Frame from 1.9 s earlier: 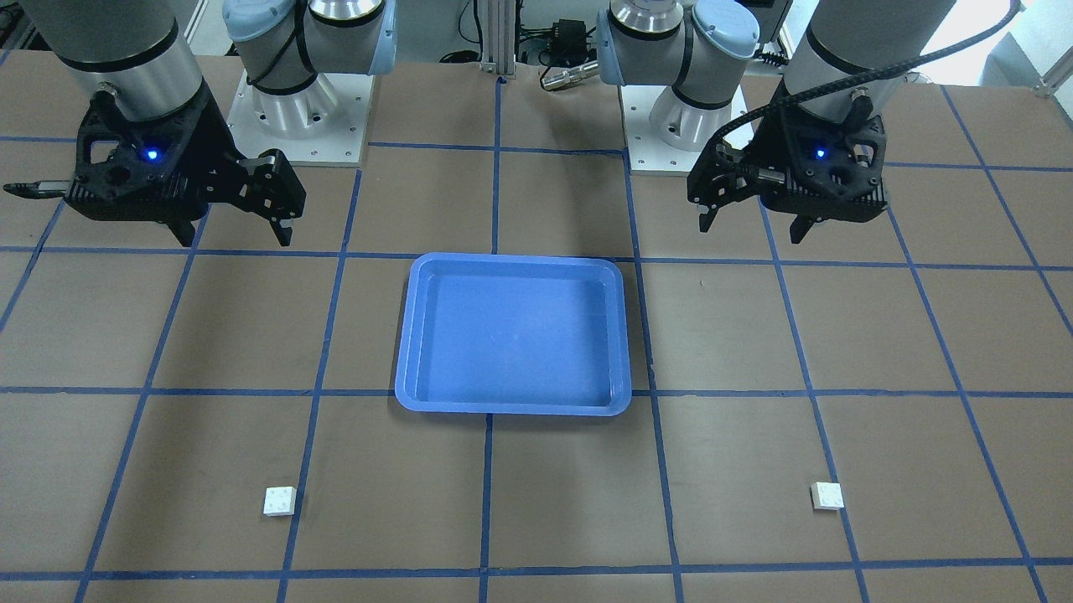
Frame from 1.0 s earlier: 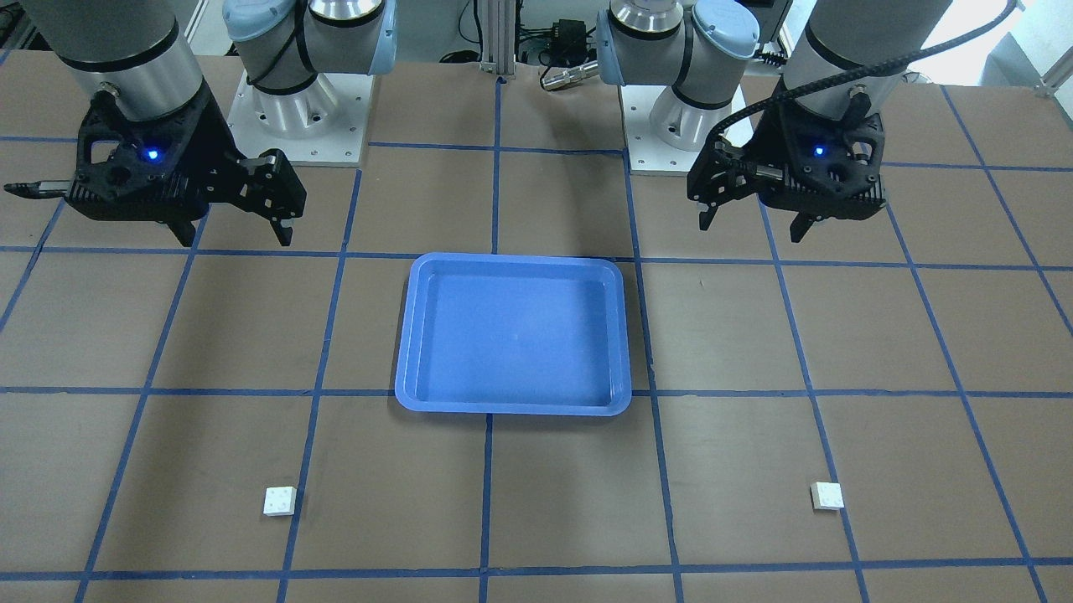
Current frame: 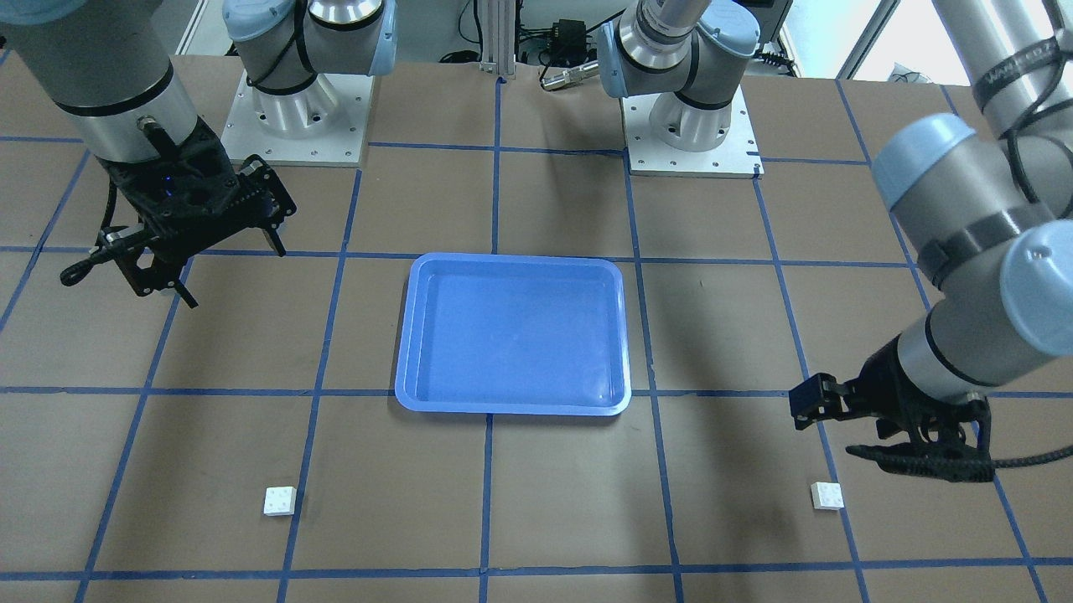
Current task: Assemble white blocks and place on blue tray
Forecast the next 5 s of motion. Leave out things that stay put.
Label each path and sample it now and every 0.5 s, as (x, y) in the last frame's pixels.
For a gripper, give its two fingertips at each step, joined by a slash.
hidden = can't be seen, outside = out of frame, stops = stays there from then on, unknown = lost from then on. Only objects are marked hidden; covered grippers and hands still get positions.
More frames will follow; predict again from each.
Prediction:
white block: (280, 501) (280, 501) (280, 501) (280, 501) (280, 501) (280, 501) (280, 501) (280, 501) (281, 500) (284, 499) (302, 455)
white block: (827, 496) (827, 496) (827, 496) (827, 496) (827, 496) (827, 496) (793, 479) (726, 446) hidden hidden hidden
robot's left gripper: (861, 432)/(788, 422) (868, 501)/(803, 493) (856, 502)/(794, 495) (846, 497)/(788, 489) (840, 497)/(790, 490) (825, 496)/(802, 493) (817, 489)/(793, 485) (736, 454)/(710, 450) (653, 402)/(629, 398) (600, 369)/(577, 366) (560, 357)/(537, 355)
robot's right gripper: (278, 255)/(195, 299) (290, 280)/(235, 337) (272, 335)/(227, 396) (245, 424)/(211, 495) (233, 481)/(215, 553) (253, 479)/(242, 541) (265, 471)/(255, 533) (270, 467)/(262, 528) (279, 479)/(274, 517) (277, 486)/(274, 512) (290, 463)/(288, 490)

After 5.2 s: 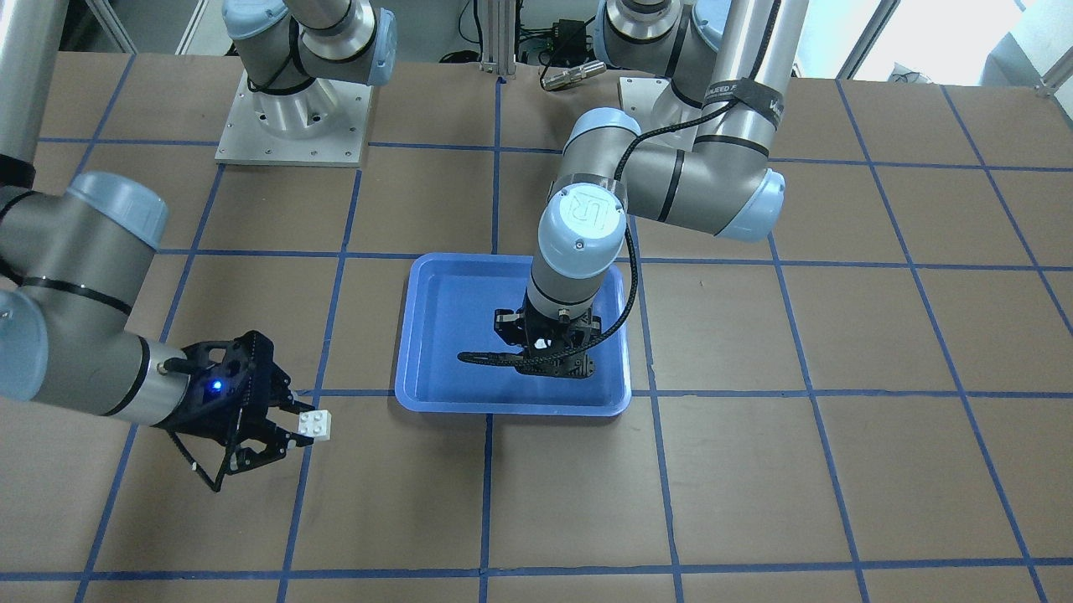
white block: (314, 425) (341, 381) (368, 336) (395, 291) (421, 306) (446, 322) (467, 335) (471, 336) (476, 336) (480, 337) (486, 337)
robot's left gripper: (548, 352)/(525, 350) (543, 347)/(522, 345) (530, 336)/(509, 335) (527, 330)/(502, 329) (535, 328)/(496, 326) (549, 340)/(514, 339) (532, 337)/(531, 337) (529, 328)/(529, 328) stops
robot's right gripper: (307, 424)/(306, 451) (336, 325)/(334, 350) (360, 283)/(358, 305) (398, 283)/(396, 304) (403, 286)/(401, 307) (419, 304)/(418, 325) (462, 326)/(462, 346) (469, 326)/(469, 346) (471, 326)/(472, 346) (477, 328)/(479, 347) (480, 329)/(481, 349)

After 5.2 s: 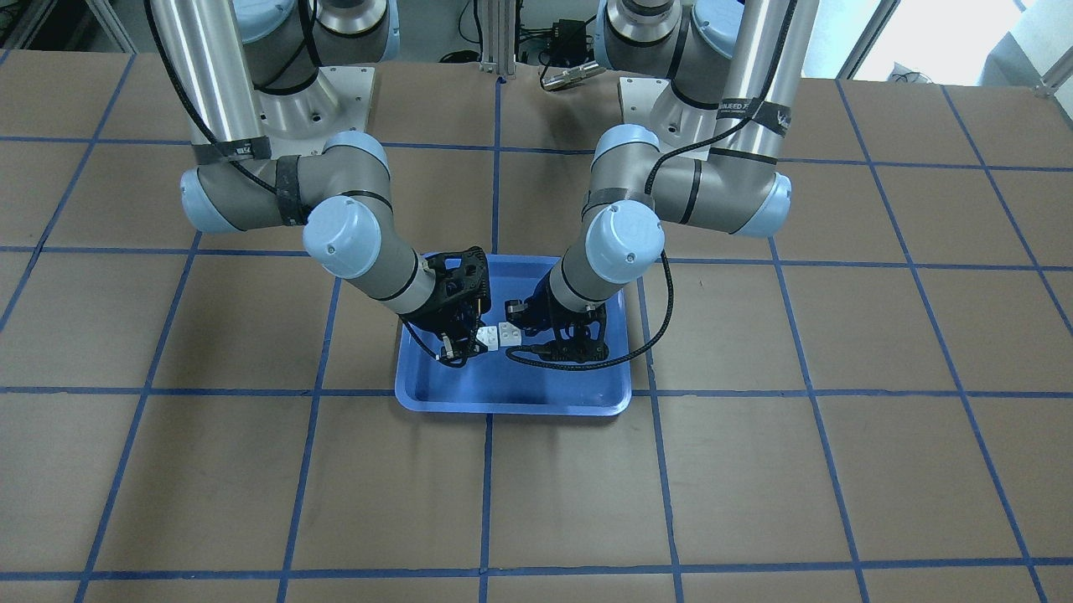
robot's left gripper: (525, 330)/(525, 330) (525, 330)/(525, 330) (525, 331)/(525, 331) (525, 332)/(525, 332) (523, 334)/(523, 334) (517, 333)/(516, 333) (516, 334)/(516, 334) (525, 347)/(524, 347) (594, 339)/(593, 339) (714, 282)/(713, 282) (780, 244)/(722, 239)
robot's right gripper: (480, 329)/(482, 348) (480, 328)/(481, 348) (481, 309)/(484, 359) (478, 313)/(478, 366) (431, 288)/(421, 352) (354, 247)/(325, 320) (302, 223)/(244, 289) (304, 236)/(214, 265) (288, 245)/(193, 255) (286, 248)/(189, 257) (286, 255)/(189, 264)

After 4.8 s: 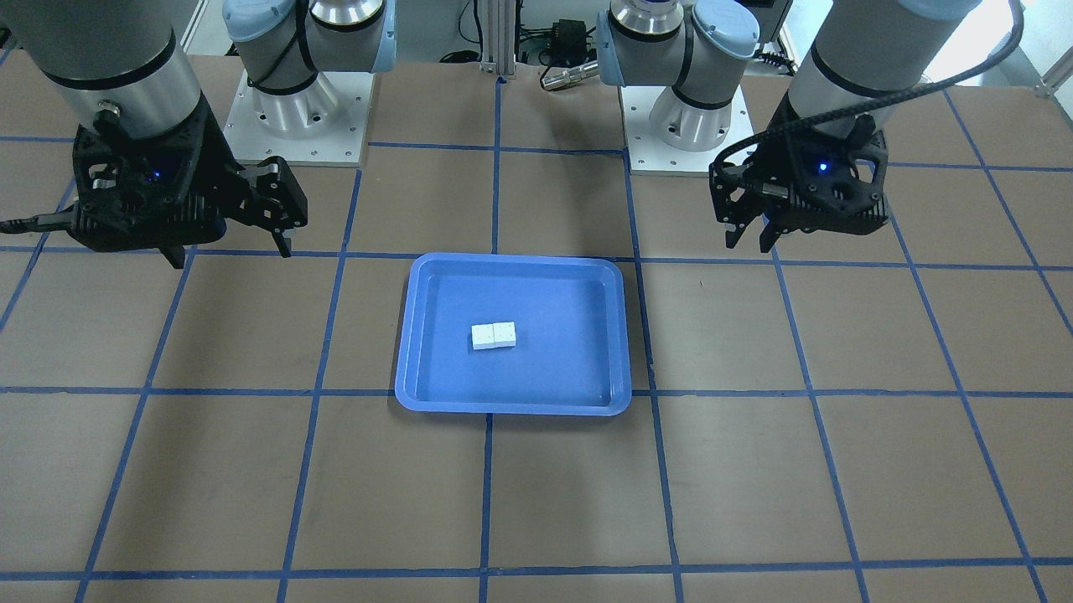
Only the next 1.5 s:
robot's left gripper: (762, 251)/(727, 247) (794, 237)/(714, 231) stops

